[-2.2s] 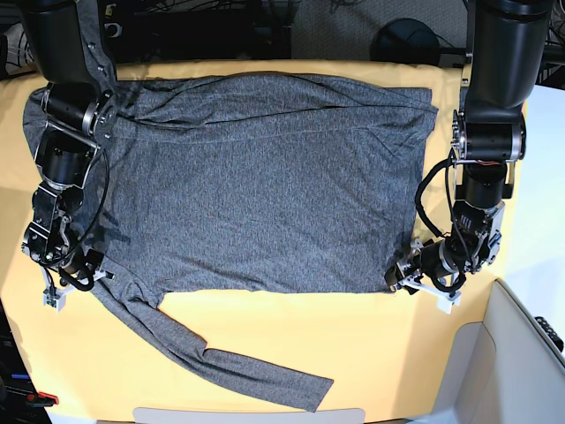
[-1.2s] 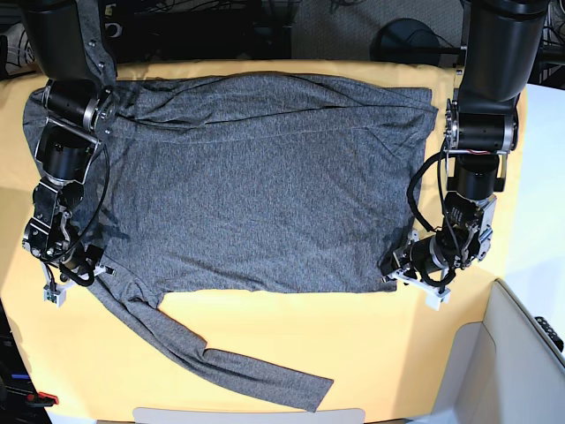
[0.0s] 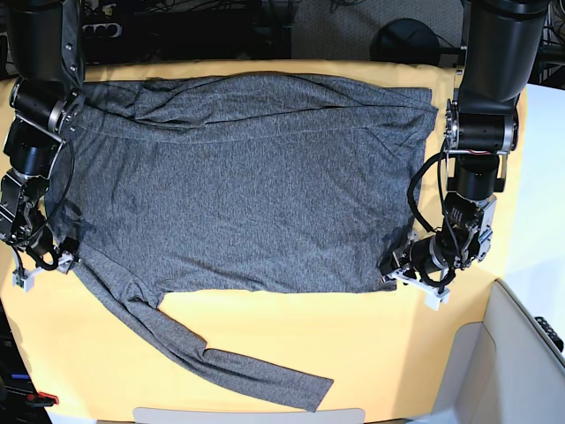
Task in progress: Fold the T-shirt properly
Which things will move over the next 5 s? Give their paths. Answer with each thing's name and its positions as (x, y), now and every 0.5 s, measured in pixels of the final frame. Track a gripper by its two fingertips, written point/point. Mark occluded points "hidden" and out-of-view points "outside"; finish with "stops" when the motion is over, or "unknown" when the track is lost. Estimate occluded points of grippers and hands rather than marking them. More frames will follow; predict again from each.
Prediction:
grey long-sleeved T-shirt: (240, 194) (240, 194) (240, 194) (240, 194) (240, 194) (239, 194) (239, 191) (234, 183) (228, 175) (222, 168) (216, 163)
robot's left gripper: (381, 271)/(380, 271) (381, 269)/(380, 269) (381, 268)/(380, 268) (381, 268)/(380, 268) (381, 267)/(380, 267) (376, 266)/(375, 266) (389, 267)/(388, 267) (407, 253)/(407, 253) (420, 230)/(419, 230) (423, 197)/(422, 197) (419, 175)/(419, 174)
robot's right gripper: (77, 263)/(55, 251) (83, 263)/(61, 251) (93, 266)/(76, 257) (88, 261)/(84, 259) (84, 254)/(83, 253) (75, 253)/(74, 253) (69, 249)/(67, 249) (56, 242)/(55, 241) (49, 220)/(48, 220) (41, 207)/(40, 207) (45, 198)/(44, 198)

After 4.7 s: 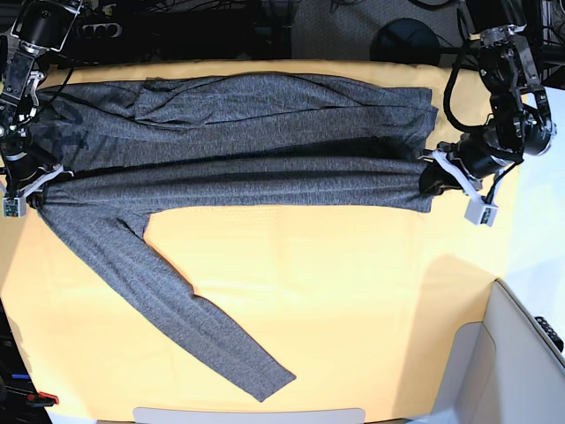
robot's left gripper: (421, 185)/(420, 185) (423, 164)/(422, 163) (426, 183)/(425, 183) (432, 177)/(420, 177) stops
robot's right gripper: (43, 203)/(42, 203) (47, 192)/(46, 192) (48, 191)/(47, 191) (68, 192)/(50, 192) (55, 193)/(33, 193) (14, 230)/outside (80, 301)/(62, 290) (120, 272)/(100, 267) (135, 274)/(115, 269) (123, 266)/(122, 266) (125, 253)/(124, 253)

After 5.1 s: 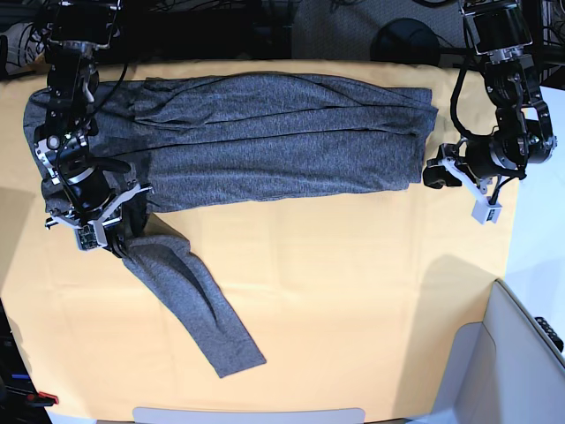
robot's right gripper: (127, 246)/(126, 247) (149, 180)/(148, 180) (188, 128)/(187, 129) (181, 107)/(181, 108) (195, 111)/(169, 130) (201, 236)/(171, 245) (163, 268)/(143, 256) (195, 279)/(178, 265) (233, 276)/(212, 266) (229, 267)/(225, 266) (258, 262)/(256, 262)

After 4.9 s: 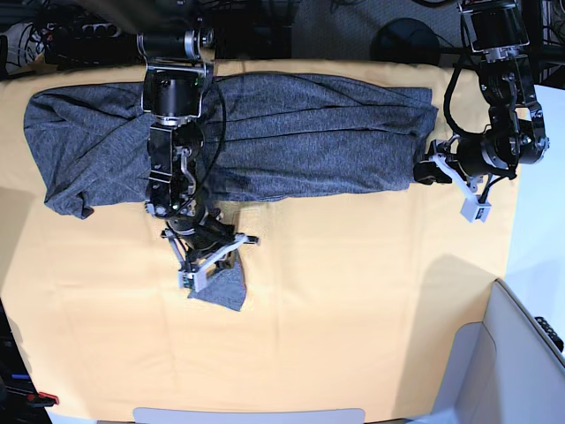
grey long-sleeved T-shirt: (218, 148) (222, 143) (222, 141) (222, 141) (222, 141) (222, 141) (222, 141) (222, 141) (222, 141) (218, 141) (199, 141)
robot's left gripper: (426, 175)/(414, 175) (426, 175)/(414, 175) (426, 175)/(414, 175) (426, 176)/(414, 175) (426, 176)/(414, 175) (440, 180)/(427, 180) (472, 151)/(458, 152) (456, 141)/(444, 144) (417, 141)/(402, 138) (399, 134)/(387, 130) (378, 138)/(377, 137)
robot's right gripper: (236, 259)/(234, 259) (329, 217)/(328, 218) (360, 171)/(359, 172) (389, 132)/(388, 134) (401, 107)/(383, 139) (376, 185)/(345, 217) (267, 227)/(225, 236) (156, 203)/(119, 197) (148, 199)/(111, 192) (149, 195)/(113, 188) (98, 193)/(65, 179)

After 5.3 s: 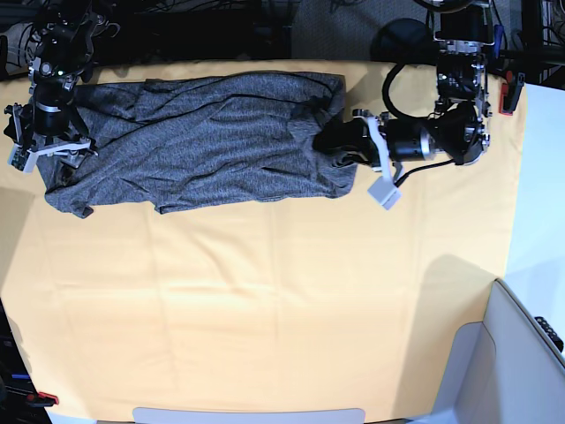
grey long-sleeved T-shirt: (188, 141) (168, 141) (158, 141) stops
robot's left gripper: (317, 144)/(315, 142) (253, 158)/(252, 157) (210, 144)/(209, 142) (203, 155)/(202, 153) (199, 171)/(191, 156) (258, 176)/(257, 176) (224, 144)/(223, 144) (210, 153)/(209, 152) (223, 167)/(223, 166) (221, 150)/(221, 149) (187, 143)/(186, 142)
robot's right gripper: (70, 177)/(39, 160) (71, 168)/(41, 152) (78, 160)/(48, 144) (83, 159)/(54, 143) (83, 159)/(54, 143) (85, 158)/(56, 141) stops

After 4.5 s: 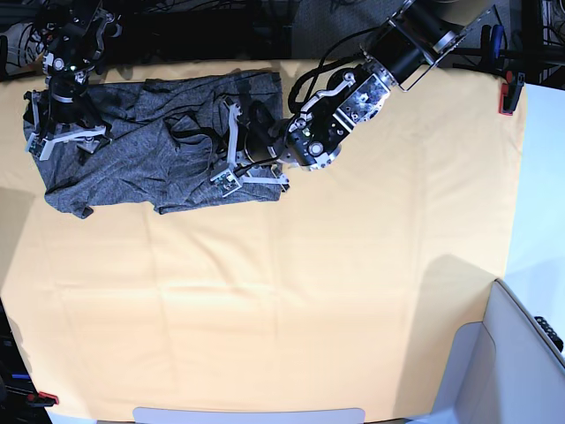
robot's left gripper: (221, 150)/(221, 149) (187, 143)/(186, 142) (161, 88)/(161, 87) (198, 174)/(197, 173) (243, 152)/(243, 151) (263, 159)/(263, 158) (266, 150)/(265, 149) (265, 150)/(265, 149) (265, 150)/(265, 149) (266, 150)/(265, 149) (269, 146)/(268, 145)
robot's right gripper: (88, 159)/(59, 141) (88, 158)/(59, 141) (93, 153)/(65, 136) (91, 173)/(60, 157) (177, 210)/(170, 210) (201, 161)/(200, 161) (201, 163)/(200, 163) (181, 168)/(180, 168) (171, 187)/(170, 186) (88, 208)/(78, 204) (35, 172)/(25, 155)

